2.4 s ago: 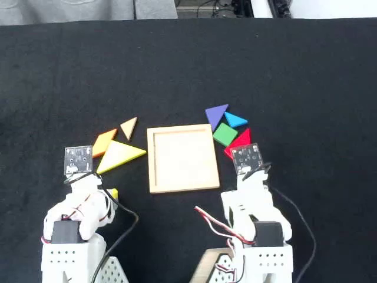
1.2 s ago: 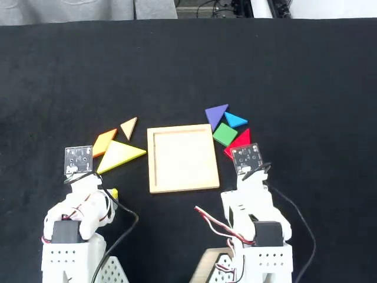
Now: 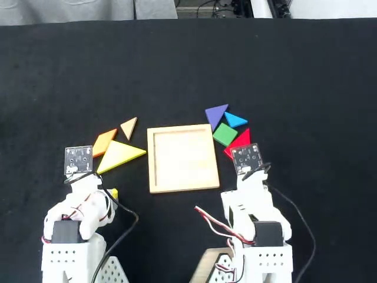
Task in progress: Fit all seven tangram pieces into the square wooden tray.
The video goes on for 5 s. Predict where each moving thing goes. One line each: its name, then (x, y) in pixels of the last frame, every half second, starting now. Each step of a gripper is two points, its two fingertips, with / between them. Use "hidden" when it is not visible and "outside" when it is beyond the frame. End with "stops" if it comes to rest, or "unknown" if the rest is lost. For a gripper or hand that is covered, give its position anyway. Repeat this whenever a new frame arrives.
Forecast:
left gripper: (94, 195)/(115, 191) (94, 195)/(115, 191) (94, 195)/(115, 191) (87, 186)/(108, 182) (78, 176)/(100, 171) (62, 141)/(85, 138) (86, 139)/(108, 143) (82, 151)/(103, 153) (78, 164)/(98, 162) (75, 172)/(95, 167) (75, 172)/(95, 167)
right gripper: (240, 184)/(250, 183) (239, 180)/(251, 179) (237, 175)/(252, 173) (255, 150)/(270, 149) (277, 119)/(293, 119) (264, 150)/(283, 150) (262, 153)/(282, 154) (251, 151)/(272, 150) (241, 149)/(262, 146) (233, 148)/(255, 144) (230, 150)/(252, 146)

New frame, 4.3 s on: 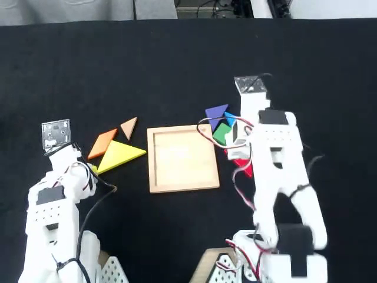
large red triangle: (242, 152) (242, 152) (242, 152) (241, 152) (237, 150) (233, 148) (227, 148) (212, 151) (197, 155) (190, 160) (188, 164)
right gripper: (234, 147)/(256, 144) (231, 149)/(253, 145) (228, 151)/(250, 147) (229, 150)/(249, 146) (226, 150)/(245, 145) (222, 149)/(241, 143) (216, 148)/(234, 142) (202, 151)/(220, 146) (187, 153)/(205, 150) (180, 155)/(200, 155) (178, 157)/(201, 159)

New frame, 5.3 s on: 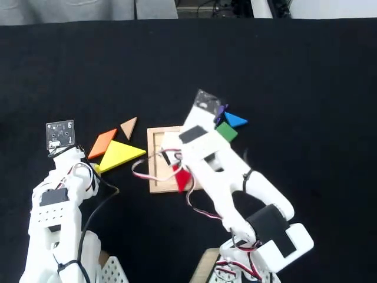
large red triangle: (186, 167) (186, 167) (185, 167) (182, 165) (179, 163) (177, 162) (180, 168) (184, 176) stops
left gripper: (78, 171)/(98, 167) (78, 171)/(98, 167) (78, 171)/(98, 167) (78, 171)/(98, 167) (78, 171)/(98, 167) (78, 171)/(98, 167) (78, 171)/(98, 167) (78, 171)/(98, 167) (77, 169)/(99, 164) (89, 169)/(112, 171) (95, 155)/(119, 160)
right gripper: (176, 158)/(201, 162) (197, 145)/(218, 142) (188, 183)/(197, 165) (178, 176)/(188, 160) (175, 162)/(185, 150) (171, 147)/(181, 139) (174, 153)/(184, 145) (178, 159)/(187, 152) (202, 151)/(215, 144) (217, 157)/(230, 152) (221, 165)/(234, 161)

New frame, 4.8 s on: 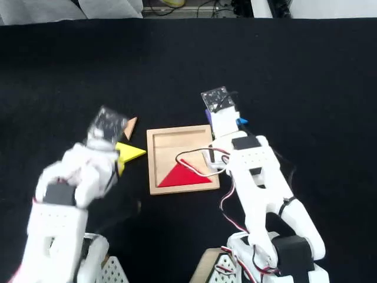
orange parallelogram: hidden (103, 143) (96, 144) (87, 148) (85, 149) (82, 149) (78, 149) (74, 153) (73, 153) (82, 150) (157, 144)
left gripper: (95, 162)/(120, 169) (93, 144)/(116, 146) (86, 141)/(105, 141) (74, 140)/(97, 137) (74, 157)/(112, 140) (73, 157)/(107, 138) (69, 159)/(100, 139) (55, 168)/(85, 147) (61, 165)/(85, 148) (70, 155)/(93, 145) (147, 141)/(168, 139)
right gripper: (221, 163)/(234, 159) (221, 168)/(234, 164) (221, 169)/(234, 165) (221, 169)/(234, 165) (221, 169)/(234, 165) (221, 169)/(234, 165) (221, 169)/(234, 165) (221, 169)/(234, 165) (221, 169)/(234, 165) (227, 168)/(240, 165) (254, 163)/(268, 163)

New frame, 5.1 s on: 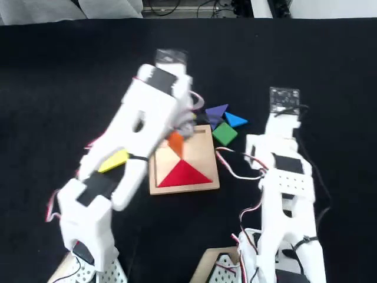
large red triangle: (184, 176) (184, 176) (186, 175) (192, 175) (199, 175) stops
orange parallelogram: (176, 143) (190, 154) (200, 160) (204, 159) (212, 158) (214, 157) (214, 157) (216, 159) (218, 161) stops
square wooden tray: (183, 160) (183, 160) (184, 159) (190, 159) (198, 159) stops
green square: (225, 134) (225, 134) (226, 134) (231, 135) (238, 135) (240, 136) hidden hidden hidden hidden hidden
left gripper: (166, 139)/(186, 137) (181, 151)/(200, 150) (190, 158)/(209, 156) (181, 150)/(205, 148) (157, 135)/(190, 128) (93, 134)/(137, 116) (66, 162)/(101, 137) (66, 168)/(97, 142) (69, 167)/(100, 142) stops
right gripper: (261, 162)/(275, 162) (268, 162)/(282, 164) (273, 163)/(287, 165) (272, 163)/(286, 165) (271, 162)/(285, 165) (255, 163)/(270, 163) (214, 152)/(227, 148) (207, 152)/(219, 147) (210, 155)/(221, 150) (212, 158)/(223, 153) (209, 153)/(221, 149)

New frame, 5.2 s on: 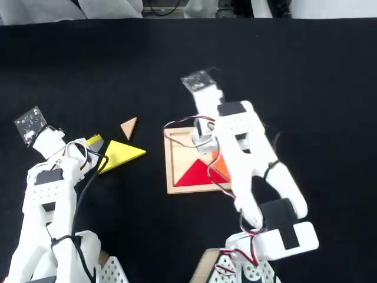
left gripper: (71, 166)/(102, 141) (51, 174)/(77, 144) (48, 175)/(72, 144) (48, 175)/(72, 144) (48, 175)/(72, 144) (48, 175)/(72, 144) (48, 175)/(72, 144) (48, 175)/(72, 144) (48, 175)/(72, 144) (48, 175)/(73, 144) (50, 174)/(76, 143)
right gripper: (207, 150)/(220, 146) (139, 130)/(156, 124) (119, 133)/(135, 123) (124, 136)/(140, 126) (125, 131)/(141, 121) (131, 142)/(146, 131) (131, 141)/(145, 131) (133, 141)/(145, 132) (135, 136)/(147, 127) (166, 122)/(178, 115) (195, 143)/(209, 140)

